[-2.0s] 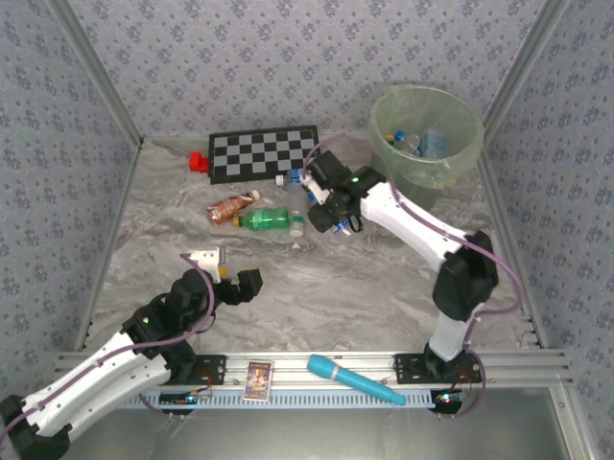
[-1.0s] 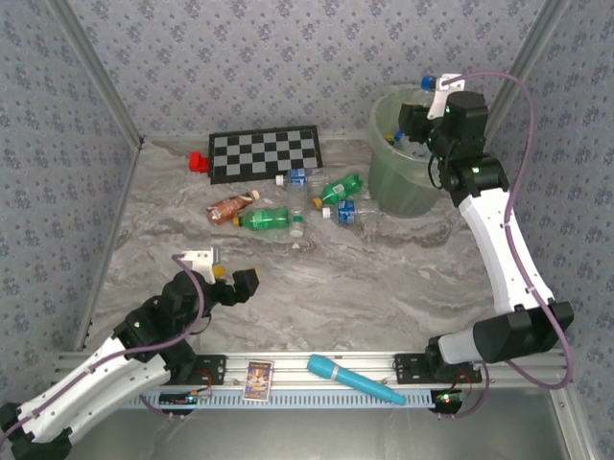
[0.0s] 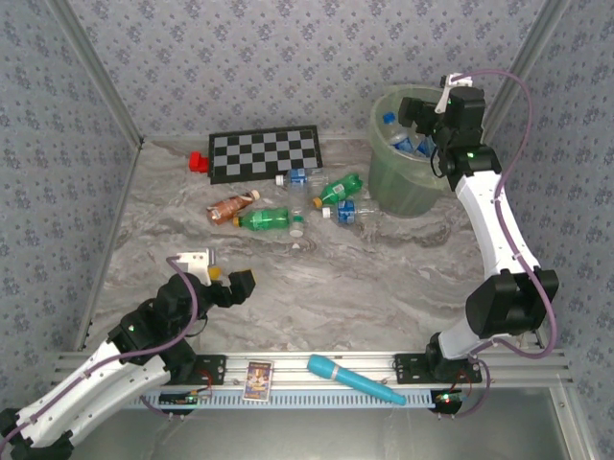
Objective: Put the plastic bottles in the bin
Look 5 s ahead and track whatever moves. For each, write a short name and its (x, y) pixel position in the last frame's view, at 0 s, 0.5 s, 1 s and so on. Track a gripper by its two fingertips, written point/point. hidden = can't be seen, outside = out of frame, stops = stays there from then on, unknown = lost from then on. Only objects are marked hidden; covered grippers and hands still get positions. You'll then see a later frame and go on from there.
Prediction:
clear bottle with white cap and green marking: (296, 211) (296, 211) (296, 211) (296, 211) (296, 211) (297, 211) (300, 212) (313, 198) (342, 162) (373, 130) (408, 116)
robot's left gripper: (220, 270)/(250, 270) (219, 270)/(250, 270) (224, 273)/(254, 273) (226, 273)/(256, 274) (223, 272)/(253, 272) (222, 274)/(251, 274) (220, 276)/(249, 276) (220, 276)/(249, 276) (224, 276)/(253, 276) (232, 271)/(260, 272) (239, 269)/(265, 270)
robot's right gripper: (412, 102)/(449, 109) (405, 104)/(443, 110) (344, 136)/(383, 127) (316, 182)/(343, 164) (293, 190)/(317, 182) (289, 198)/(313, 193) (290, 199)/(308, 196) (288, 189)/(307, 187) (294, 150)/(315, 148) (375, 107)/(397, 107) (408, 93)/(432, 92)

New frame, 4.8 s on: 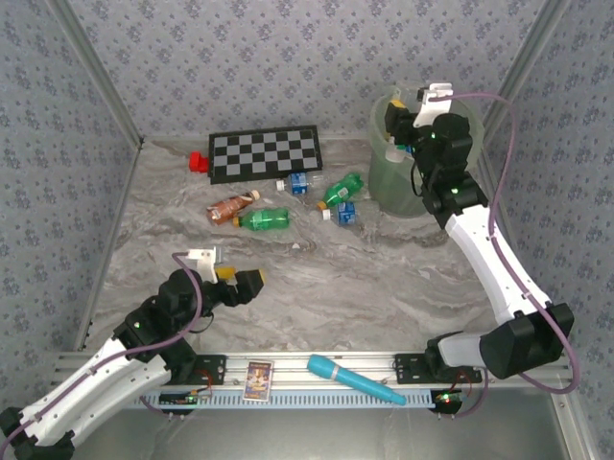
clear bottle with white cap and green marking: (399, 124) (420, 103) (413, 114) (411, 117) (413, 136) (414, 146) stops
robot's left gripper: (235, 270)/(261, 270) (247, 263)/(273, 266) (253, 256)/(281, 261) (253, 256)/(281, 262) (253, 256)/(281, 262) (250, 254)/(277, 260) (248, 255)/(275, 260) (241, 258)/(272, 259) (224, 254)/(257, 248) (229, 222)/(261, 218) (250, 208)/(279, 206)
robot's right gripper: (398, 101)/(422, 101) (416, 86)/(439, 86) (408, 100)/(430, 98) (404, 104)/(425, 100) (394, 106)/(433, 99) (384, 113)/(423, 105) (381, 113)/(422, 106) (329, 179)/(364, 165) (335, 232)/(365, 222) (342, 238)/(372, 228) (343, 237)/(372, 228)

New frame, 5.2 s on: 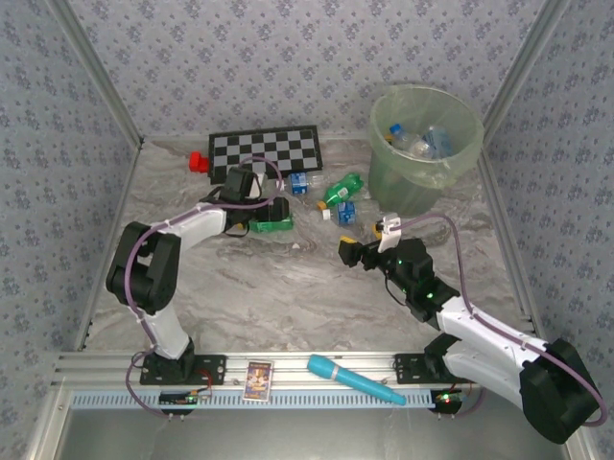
green bottle with yellow cap: (267, 222) (279, 229) (277, 230) (278, 228) (278, 226) (283, 225) (293, 225) (303, 225) (306, 231) stops
robot's left gripper: (255, 211)/(284, 209) (265, 231)/(293, 231) (264, 247)/(292, 247) (262, 237)/(292, 233) (257, 227)/(287, 222) (265, 245)/(290, 244) (273, 248)/(283, 248) (287, 247)/(296, 249) (293, 257)/(302, 262) (291, 260)/(299, 265) (291, 262)/(300, 268)
robot's right gripper: (343, 237)/(372, 228) (341, 239)/(370, 231) (341, 240)/(370, 232) (341, 240)/(370, 232) (341, 240)/(370, 232) (341, 240)/(370, 232) (341, 240)/(370, 232) (343, 230)/(372, 225) (330, 207)/(348, 205) (303, 228)/(320, 225) (298, 233)/(310, 231)

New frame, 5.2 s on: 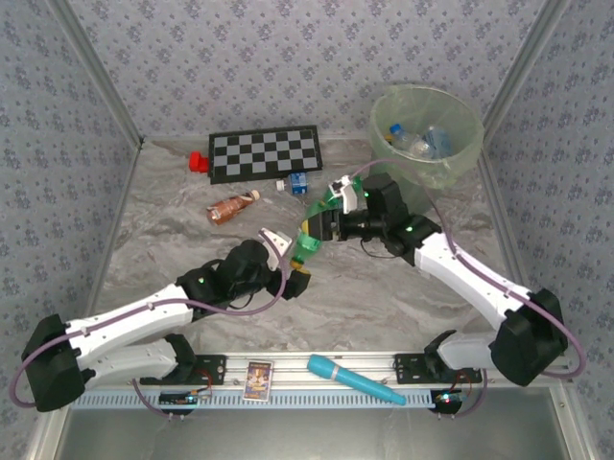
green bottle with yellow cap: (310, 233) (384, 151) (434, 110) (445, 112) (439, 130) (435, 134) (431, 138) stops
robot's left gripper: (279, 254)/(306, 272) (265, 246)/(296, 263) (259, 254)/(289, 269) (250, 256)/(280, 270) (244, 260)/(273, 273) (241, 262)/(270, 275) (237, 263)/(266, 275) (231, 260)/(264, 267) (215, 244)/(249, 237) (204, 213)/(236, 202) (203, 202)/(231, 190)
robot's right gripper: (305, 225)/(317, 224) (377, 145)/(393, 148) (431, 98)/(452, 106) (442, 94)/(462, 99) (429, 93)/(467, 99) (420, 95)/(456, 100) (416, 103)/(454, 108) (384, 122)/(424, 126) (348, 202)/(383, 198) (344, 235)/(375, 227) (344, 234)/(374, 226)

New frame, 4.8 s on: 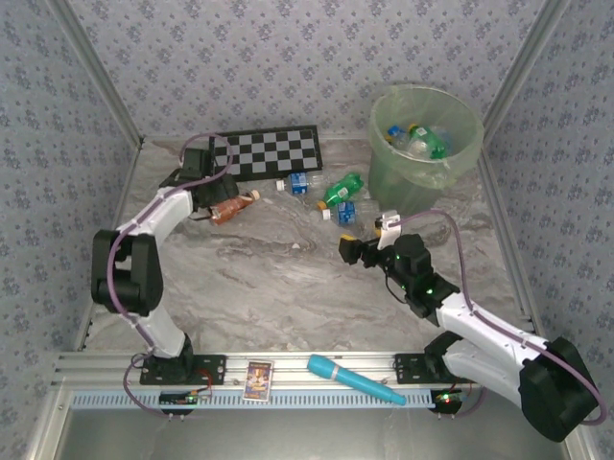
brown drink bottle: (231, 207) (238, 208) (245, 210) (243, 209) (263, 208) (284, 223) (288, 234) (287, 240) (306, 221) (390, 136) (411, 114)
robot's left gripper: (197, 201)/(228, 189) (214, 212)/(240, 201) (233, 218)/(259, 213) (234, 223)/(251, 220) (250, 225)/(266, 224) (278, 241)/(294, 247) (275, 247)/(291, 256) (276, 249)/(292, 259) (265, 242)/(295, 260) (259, 248)/(289, 263) (254, 251)/(283, 265)
robot's right gripper: (343, 235)/(373, 227) (344, 234)/(374, 226) (344, 235)/(374, 227) (344, 234)/(374, 227) (344, 234)/(374, 228) (332, 202)/(349, 198) (293, 209)/(305, 207) (288, 211)/(294, 210) (316, 186)/(323, 186) (418, 107)/(427, 110) (433, 83)/(444, 85)

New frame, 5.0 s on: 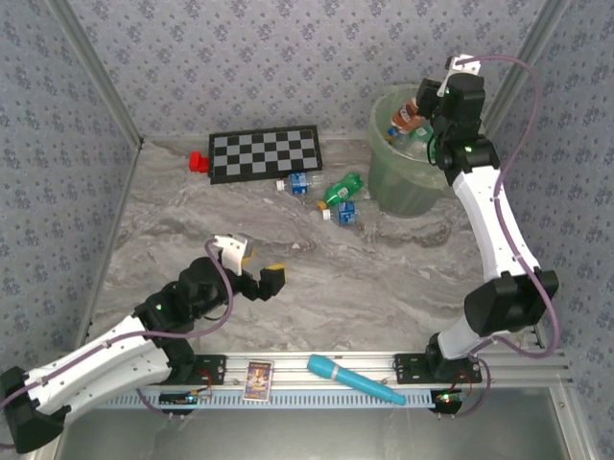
brown drink bottle: (411, 114) (395, 137) (394, 142) stops
robot's left gripper: (254, 252)/(283, 265) (250, 253)/(279, 267) (249, 255)/(278, 268) (250, 256)/(279, 268) (247, 255)/(279, 263) (247, 239)/(280, 239) (278, 223)/(303, 225) (315, 212)/(336, 216) (327, 206)/(347, 211) (335, 227)/(353, 234) (340, 229)/(353, 235)
robot's right gripper: (432, 83)/(444, 85) (392, 117)/(403, 116) (385, 119)/(413, 117) (390, 102)/(431, 103) (357, 166)/(395, 162) (349, 223)/(381, 217) (364, 231)/(394, 230) (375, 224)/(404, 226) stops

